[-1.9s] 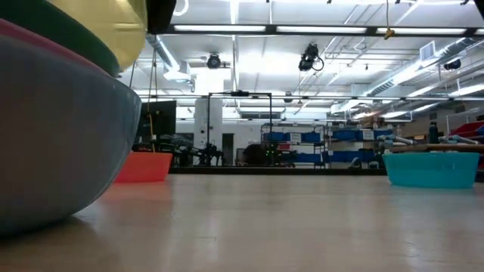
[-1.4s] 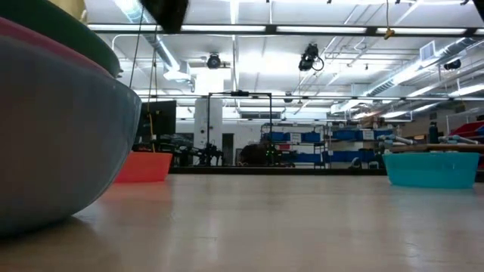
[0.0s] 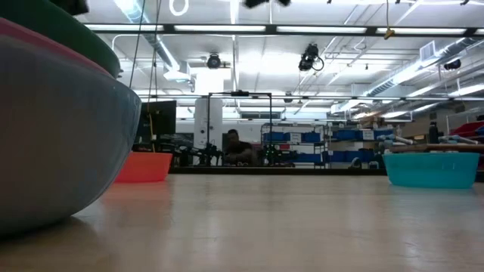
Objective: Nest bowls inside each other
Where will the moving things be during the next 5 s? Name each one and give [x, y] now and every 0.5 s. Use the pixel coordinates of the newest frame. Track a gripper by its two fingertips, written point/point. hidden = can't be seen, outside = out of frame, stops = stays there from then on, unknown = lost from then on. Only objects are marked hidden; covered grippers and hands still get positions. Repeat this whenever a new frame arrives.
lime green bowl: hidden hidden hidden hidden [69, 23] [75, 21] [51, 27] hidden hidden hidden hidden
robot's left gripper: [52, 56]/[33, 50] outside outside outside outside outside outside outside outside outside [118, 103]/[111, 103]
robot's right gripper: outside outside outside outside outside outside [413, 16]/[410, 20] [412, 16]/[410, 20] [412, 16]/[409, 20] [398, 13]/[397, 17] [392, 11]/[393, 15]

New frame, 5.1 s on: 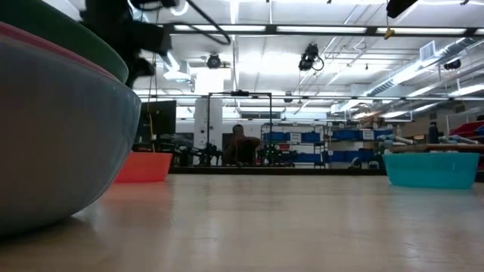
translucent red-orange bowl: [136, 167] [136, 167] [136, 167] [137, 166] [139, 163] [144, 134] [110, 64] [85, 23] [74, 25] [63, 26] hidden
robot's left gripper: [120, 116]/[114, 116] [118, 137]/[113, 135] [122, 143]/[115, 141] [128, 164]/[121, 163] [128, 168]/[127, 168] [132, 128]/[132, 128] [114, 67]/[114, 67] outside outside outside outside
robot's right gripper: [392, 11]/[392, 15] [392, 10]/[392, 15] [392, 11]/[393, 15] [392, 11]/[392, 15] [392, 11]/[392, 15] [391, 11]/[391, 16] [391, 11]/[391, 16] [386, 15]/[387, 19] stops

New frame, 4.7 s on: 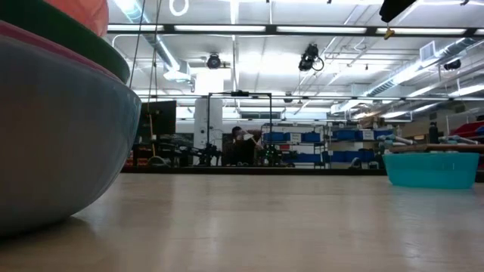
translucent teal bowl: [431, 169] [431, 169] [431, 169] [420, 167] [392, 162] [253, 12] [154, 24] [102, 18] [74, 22] [50, 44] [50, 44]
robot's left gripper: outside outside [105, 21]/[94, 13] [103, 23]/[91, 15] [101, 22]/[91, 15] outside outside outside outside outside outside
robot's right gripper: [385, 15]/[386, 20] [379, 22]/[382, 25] [370, 80]/[377, 79] [388, 163]/[396, 160] [381, 170]/[381, 170] outside outside outside outside outside/[143, 2] [308, 5]/[305, 12]

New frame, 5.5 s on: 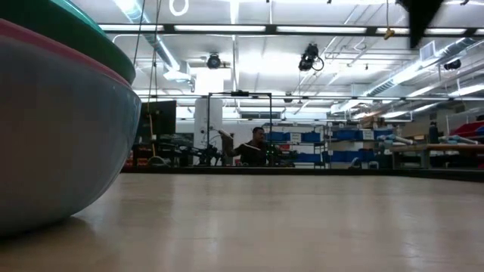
translucent magenta bowl: hidden hidden hidden hidden hidden hidden hidden hidden [107, 17] [60, 32] [60, 32]
robot's right gripper: [413, 45]/[411, 49] outside outside outside outside outside outside outside outside outside outside

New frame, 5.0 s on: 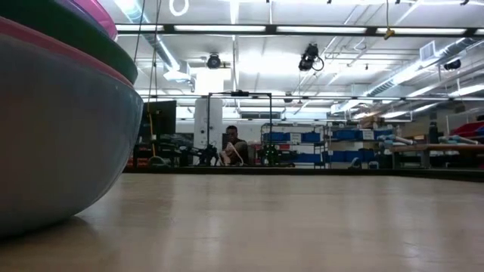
large grey-blue bowl: [56, 137] [58, 137] [81, 138] [168, 144] [194, 147] [194, 147] [194, 147] [175, 147] [143, 151] [135, 152] [133, 153]
opaque pink bowl: [53, 108] [54, 108] [76, 110] [164, 120] [191, 126] [191, 126] [191, 126] [173, 126] [150, 137] [142, 139] [141, 140]
dark green bowl: [54, 79] [54, 79] [76, 81] [165, 91] [191, 100] [192, 100] [193, 100] [178, 99] [152, 113] [144, 117] [142, 118]
translucent red-orange bowl: hidden hidden hidden hidden hidden hidden hidden hidden [154, 94] [147, 99] [146, 100]
translucent teal bowl: [51, 45] [51, 45] [75, 48] [171, 61] [195, 68] [196, 68] [197, 68] [183, 67] [156, 85] [149, 91] [147, 92]
translucent magenta bowl: [60, 32] [61, 32] [83, 34] [174, 46] [198, 54] [198, 54] [199, 54] [186, 54] [157, 75] [150, 81] [149, 82]
robot's left gripper: outside outside outside [98, 156]/[82, 164] [101, 24]/[85, 4] outside outside outside outside outside outside
robot's right gripper: outside outside outside outside outside/[386, 10] outside/[419, 16] outside/[370, 34] outside/[289, 60] [218, 93]/[221, 127] [210, 93]/[214, 123] outside/[253, 11]

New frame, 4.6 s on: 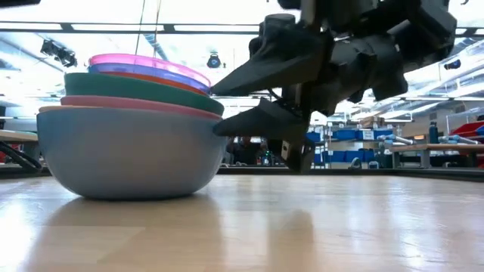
large grey-blue bowl: [133, 153] [133, 153] [168, 154] [211, 156] [255, 157] [236, 158] [217, 159] [197, 159] stops
opaque pink bowl: [141, 140] [141, 140] [174, 142] [216, 144] [258, 146] [237, 148] [216, 150] [200, 151] stops
dark green bowl: [142, 118] [142, 118] [175, 121] [217, 126] [258, 130] [237, 134] [217, 137] [201, 140] stops
translucent red-orange bowl: [146, 100] [146, 100] [178, 104] [219, 108] [259, 113] [240, 118] [221, 124] [202, 128] stops
translucent teal bowl: [147, 92] [147, 92] [179, 96] [219, 101] [259, 106] [241, 112] [221, 119] [203, 125] stops
translucent magenta bowl: [149, 82] [149, 82] [181, 87] [220, 92] [259, 97] [241, 105] [222, 113] [203, 120] stops
robot's left gripper: outside outside [72, 139]/[61, 137] [156, 135]/[156, 133] [161, 96]/[158, 77] [170, 86]/[167, 65] [170, 86]/[167, 65] [177, 70]/[174, 46] outside outside outside
robot's right gripper: [216, 87]/[218, 119] outside outside outside [411, 75]/[404, 94] [306, 151]/[308, 164] [243, 137]/[252, 144] [223, 93]/[229, 101] outside outside outside

